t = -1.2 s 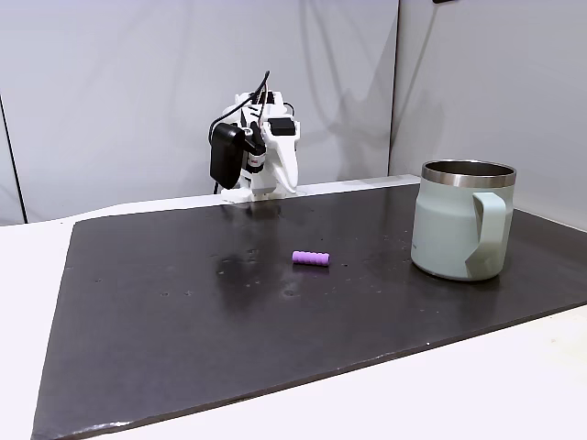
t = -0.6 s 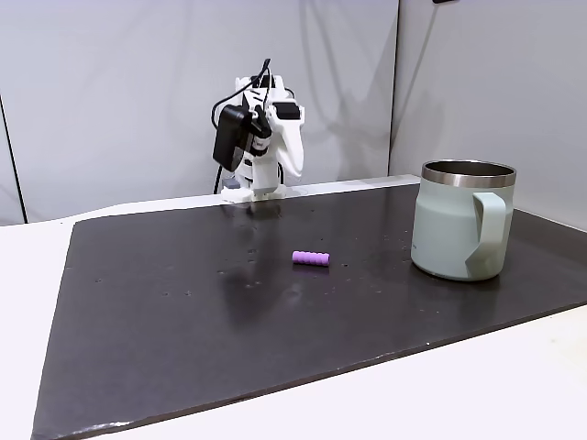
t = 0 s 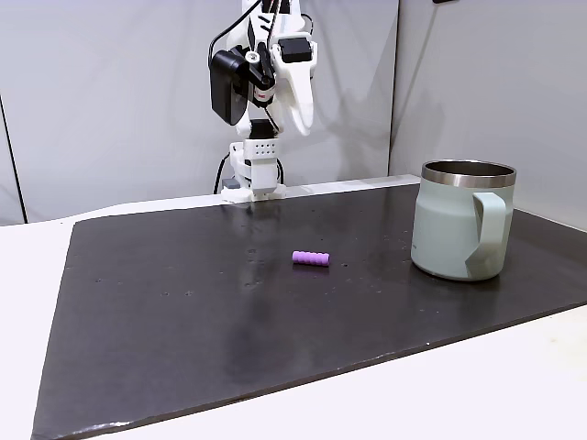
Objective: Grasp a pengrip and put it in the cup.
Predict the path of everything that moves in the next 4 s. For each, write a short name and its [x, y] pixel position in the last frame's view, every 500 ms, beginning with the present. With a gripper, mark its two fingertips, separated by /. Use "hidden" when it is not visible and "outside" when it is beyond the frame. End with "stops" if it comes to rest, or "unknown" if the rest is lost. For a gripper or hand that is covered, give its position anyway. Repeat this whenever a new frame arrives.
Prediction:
purple pen grip: [311, 258] [311, 258] [311, 258] [311, 259] [310, 260] [328, 233] [373, 168] [418, 103] [448, 118]
white robot gripper: [309, 126]/[305, 135] [317, 179]/[312, 187] [316, 245]/[311, 238] [303, 264]/[301, 254] [303, 264]/[301, 257] [321, 236]/[318, 231] [366, 171]/[361, 169] [412, 105]/[404, 107] [442, 121]/[432, 122]

